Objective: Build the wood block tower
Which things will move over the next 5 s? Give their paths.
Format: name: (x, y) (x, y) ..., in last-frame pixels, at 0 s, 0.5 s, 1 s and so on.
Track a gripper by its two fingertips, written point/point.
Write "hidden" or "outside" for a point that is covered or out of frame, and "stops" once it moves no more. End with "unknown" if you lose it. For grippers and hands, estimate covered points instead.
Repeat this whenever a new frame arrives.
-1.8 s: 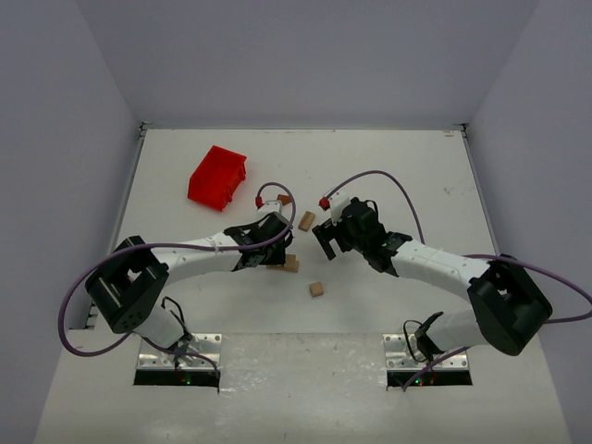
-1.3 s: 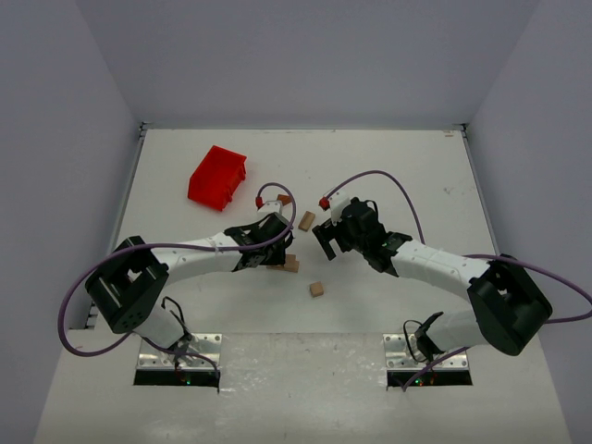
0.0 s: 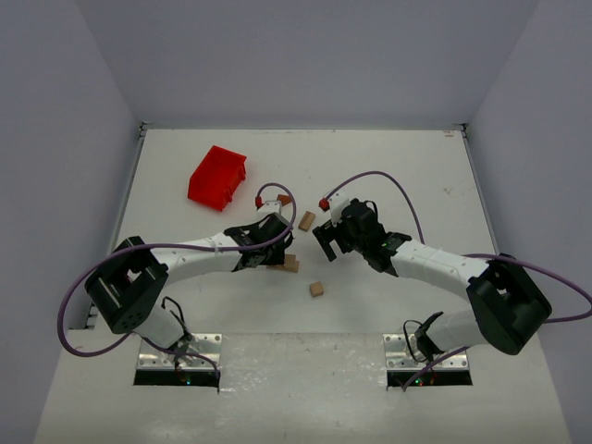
rectangular wood block: (306, 221) (306, 221) (306, 221) hidden hidden hidden hidden (306, 221) hidden (292, 228) hidden
robot's left gripper: (271, 255)/(279, 256) (266, 258)/(278, 259) (267, 254)/(280, 255) (262, 222)/(295, 224) (211, 198)/(241, 188) (209, 202)/(239, 192) (211, 201)/(240, 191) stops
robot's right gripper: (322, 243)/(348, 226) (323, 243)/(348, 226) (322, 245)/(347, 228) (309, 255)/(327, 231) (291, 269)/(302, 241) (282, 257)/(297, 230) (285, 234)/(306, 212) (300, 226)/(317, 205) (302, 229)/(310, 216) (293, 232)/(297, 216) (300, 238)/(285, 226)

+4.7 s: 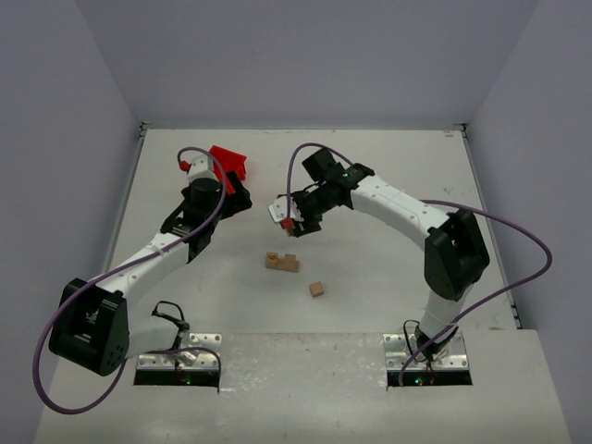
rectangular wood block: (292, 228) hidden hidden hidden hidden hidden hidden hidden hidden (282, 256) (282, 256)
robot's left gripper: (217, 200)/(247, 193) (211, 199)/(241, 190) (205, 202)/(235, 192) stops
robot's right gripper: (294, 235)/(286, 217) (304, 249)/(287, 240) (294, 257)/(277, 250) (290, 258)/(273, 252) (290, 261)/(273, 256) (291, 262)/(273, 256) (293, 262)/(270, 255) (302, 265)/(270, 254) (286, 284)/(273, 253) (273, 265)/(285, 237) (279, 268)/(292, 241)

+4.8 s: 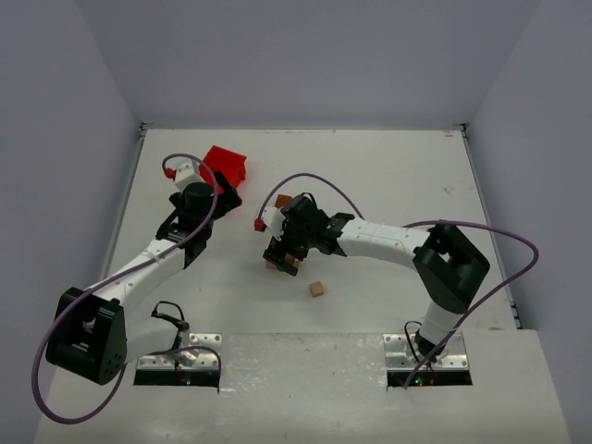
robot's right gripper: (277, 268)/(290, 241) (280, 267)/(293, 240) (282, 265)/(295, 238) (282, 264)/(296, 237) (284, 263)/(297, 236) (283, 264)/(297, 237) (299, 280)/(318, 256) (301, 291)/(327, 274) (305, 288)/(324, 277) (315, 288)/(319, 285) (301, 271)/(304, 264)

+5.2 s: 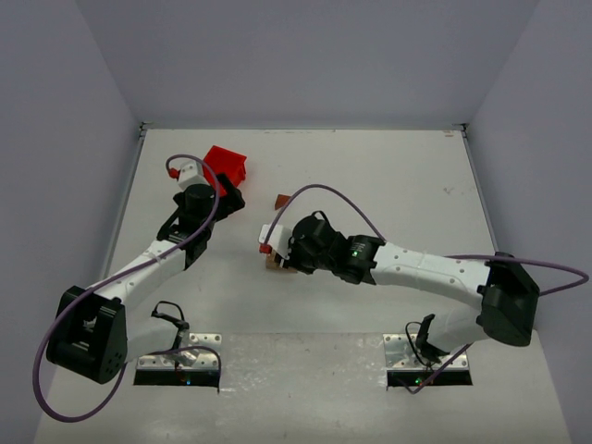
robot's left gripper: (209, 202)/(238, 192) (209, 202)/(237, 192) (209, 201)/(237, 191) (209, 201)/(237, 191) (209, 201)/(238, 191) (209, 201)/(238, 191) (209, 201)/(237, 191) (210, 201)/(238, 191) (220, 202)/(249, 196) (225, 198)/(253, 193) (226, 198)/(255, 193)
robot's right gripper: (288, 260)/(290, 253) (275, 254)/(277, 247) (277, 255)/(278, 248) (278, 256)/(280, 250) (278, 256)/(280, 249) (277, 258)/(280, 248) (276, 265)/(282, 242) (273, 238)/(283, 203) (302, 203)/(309, 175) (290, 208)/(290, 185) (288, 204)/(288, 202)

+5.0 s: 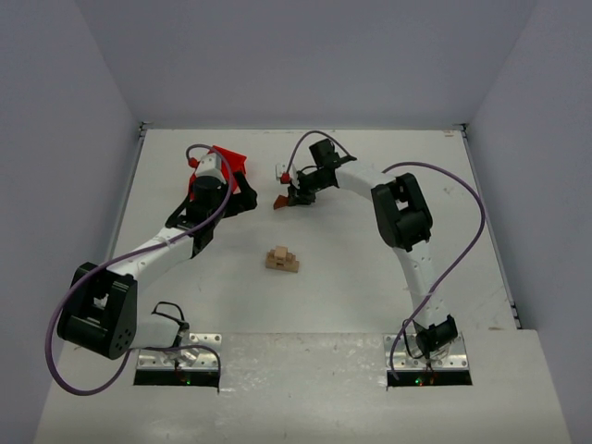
reddish-brown triangular block: (281, 202) (286, 213) (293, 207) (290, 213) (288, 219) (289, 219) (295, 206) (303, 175) (290, 224) (286, 233) (284, 232)
robot's left gripper: (226, 198)/(254, 193) (245, 195)/(271, 196) (280, 199)/(293, 211) (287, 206)/(294, 215) (292, 210)/(294, 212) (294, 208)/(296, 211) (301, 192)/(303, 197) (311, 165)/(309, 173) (298, 220)/(294, 226) (293, 231)/(291, 238) (293, 223)/(292, 230)
robot's right gripper: (288, 205)/(288, 201) (293, 213)/(293, 213) (297, 209)/(297, 209) (298, 213)/(298, 213) (295, 217)/(295, 217) (296, 217)/(296, 214) (302, 223)/(299, 188) (330, 210)/(339, 175) (351, 183)/(379, 159) (349, 193)/(379, 175) (349, 199)/(379, 182)

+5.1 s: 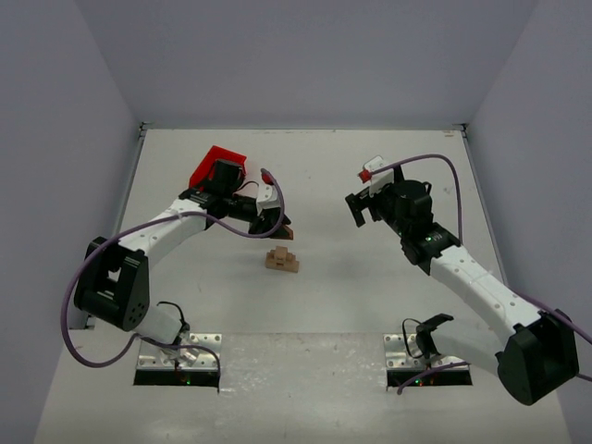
reddish-brown triangular block: (284, 232) (282, 246) stops
robot's left gripper: (291, 224)/(291, 232) (290, 239)/(289, 246) (290, 238)/(289, 245) (290, 242)/(289, 249) (290, 242)/(289, 249) (289, 242)/(287, 253) (287, 241)/(283, 261) (282, 234)/(280, 254) (277, 233)/(275, 253) (275, 230)/(273, 250) (272, 203)/(275, 235)

